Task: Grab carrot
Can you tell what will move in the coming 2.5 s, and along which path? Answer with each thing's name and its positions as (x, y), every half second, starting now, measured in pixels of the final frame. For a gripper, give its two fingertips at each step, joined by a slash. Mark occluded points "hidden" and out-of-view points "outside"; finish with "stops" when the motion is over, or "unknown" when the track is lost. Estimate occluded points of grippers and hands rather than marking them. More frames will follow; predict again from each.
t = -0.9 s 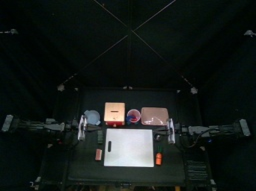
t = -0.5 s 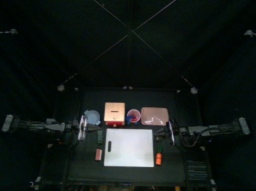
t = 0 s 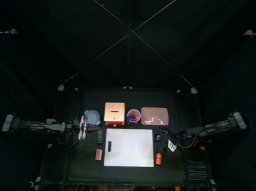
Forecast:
robot's right gripper: (160, 150)/(160, 150) (163, 158)/(164, 157) (159, 158)/(164, 154) (159, 157)/(166, 156) (156, 162)/(164, 161) (155, 162)/(163, 161)

